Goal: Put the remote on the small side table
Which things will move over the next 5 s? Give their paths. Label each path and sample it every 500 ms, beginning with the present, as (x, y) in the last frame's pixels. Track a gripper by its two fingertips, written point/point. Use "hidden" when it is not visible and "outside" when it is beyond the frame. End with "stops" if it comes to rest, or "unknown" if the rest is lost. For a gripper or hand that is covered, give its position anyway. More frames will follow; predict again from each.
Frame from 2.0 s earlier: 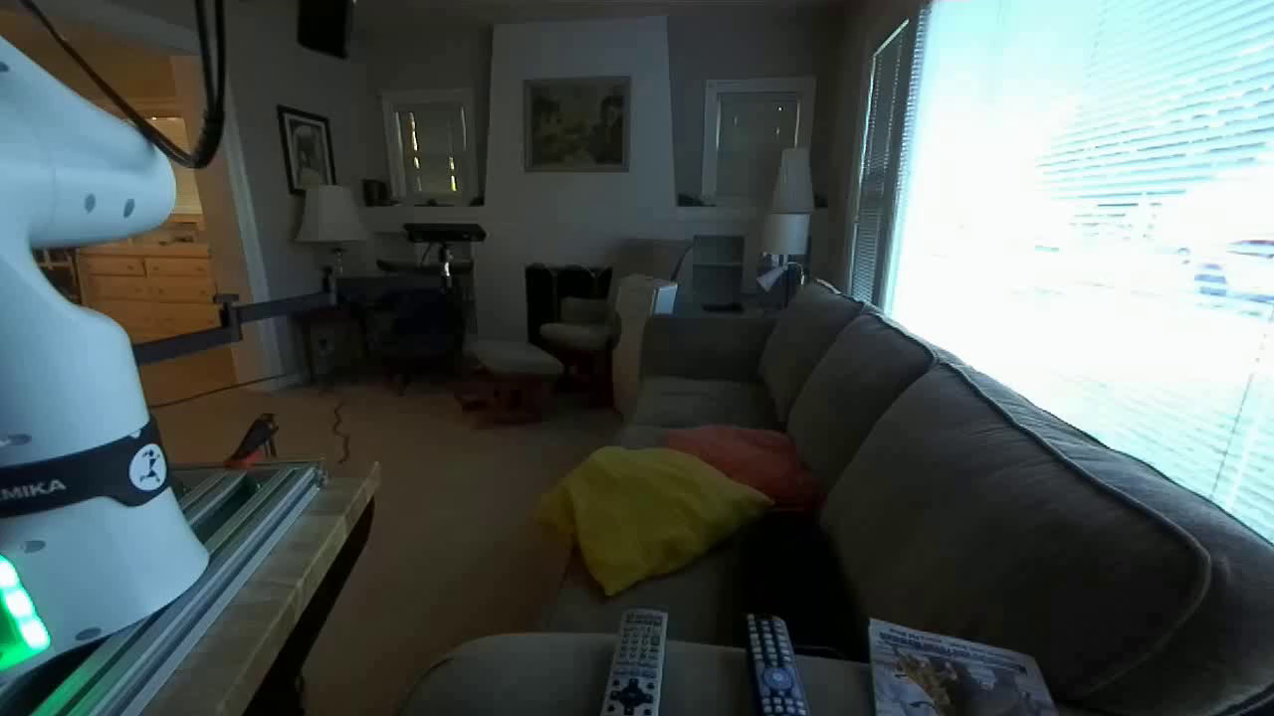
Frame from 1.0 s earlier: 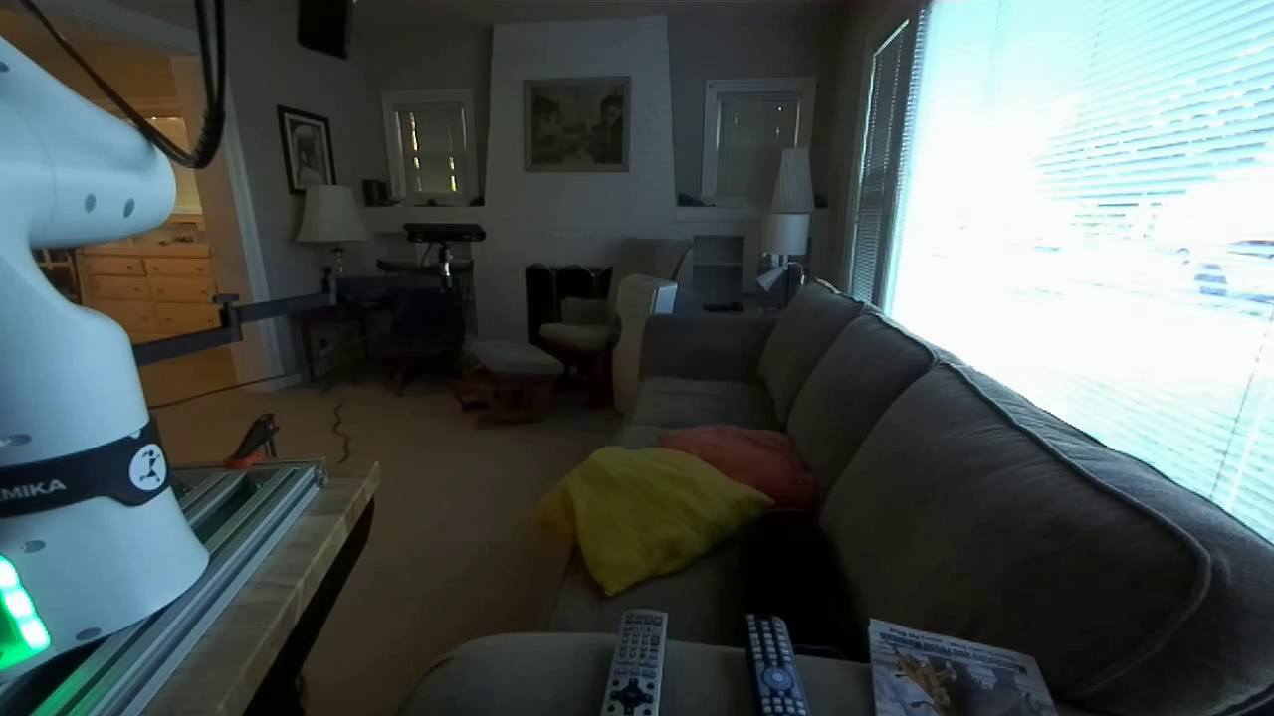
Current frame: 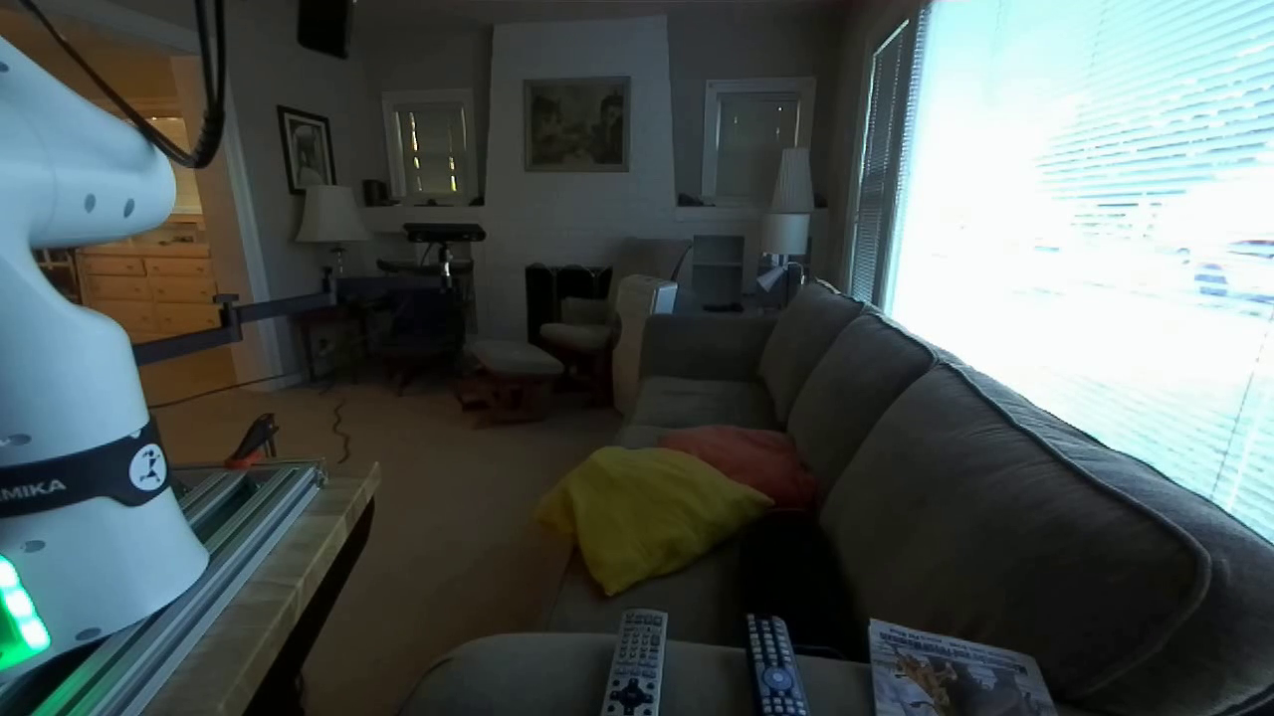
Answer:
gripper: outside/(314, 47) outside/(314, 47) outside/(314, 47) outside/(314, 47) (223, 33)/(345, 87) (381, 193)/(484, 196) (526, 352)/(620, 332) (588, 487)/(685, 472) (586, 540)/(677, 541) (574, 571)/(659, 572) (586, 596)/(668, 578)

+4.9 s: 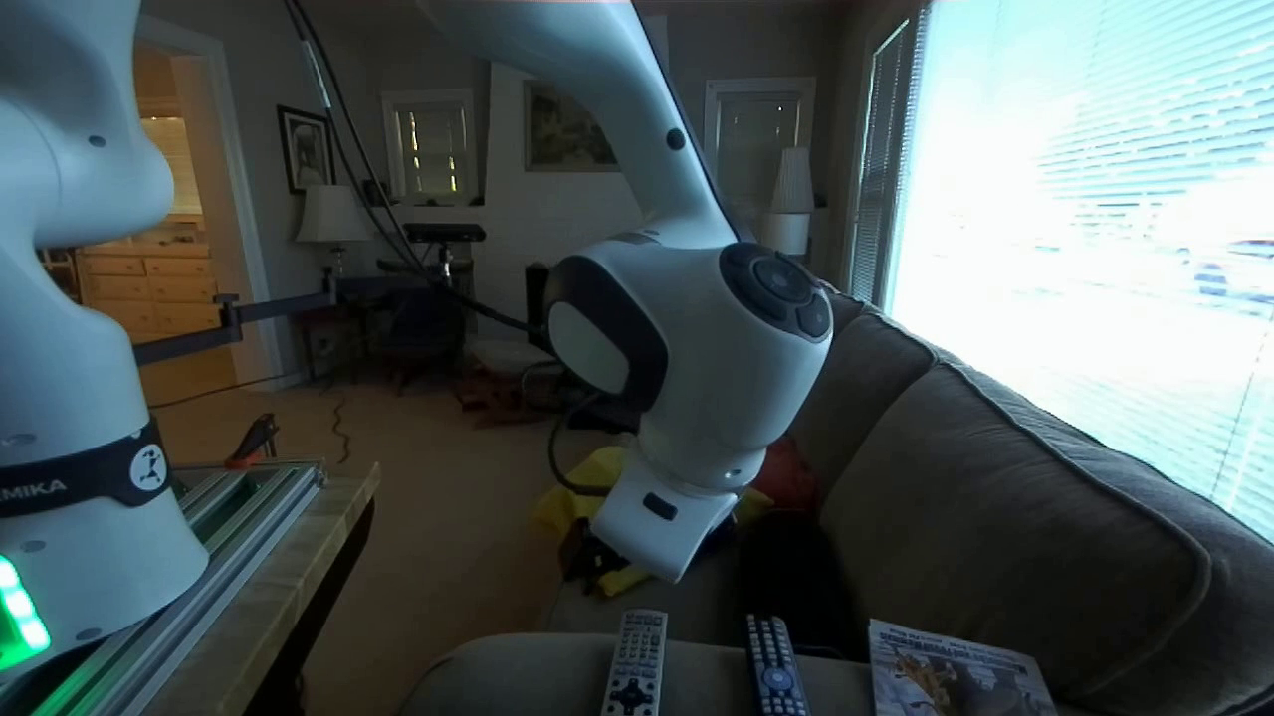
silver remote control: (635, 676) (635, 676) (635, 676) (635, 676) (635, 676) hidden (558, 664) (537, 653) (614, 687) (587, 712) hidden
gripper: (586, 588)/(670, 573) (583, 672)/(668, 649) (592, 694)/(680, 678) (565, 701)/(655, 689) (591, 713)/(651, 701) (590, 712)/(647, 700) (517, 712)/(587, 687) (493, 697)/(570, 656) outside/(703, 710) outside outside

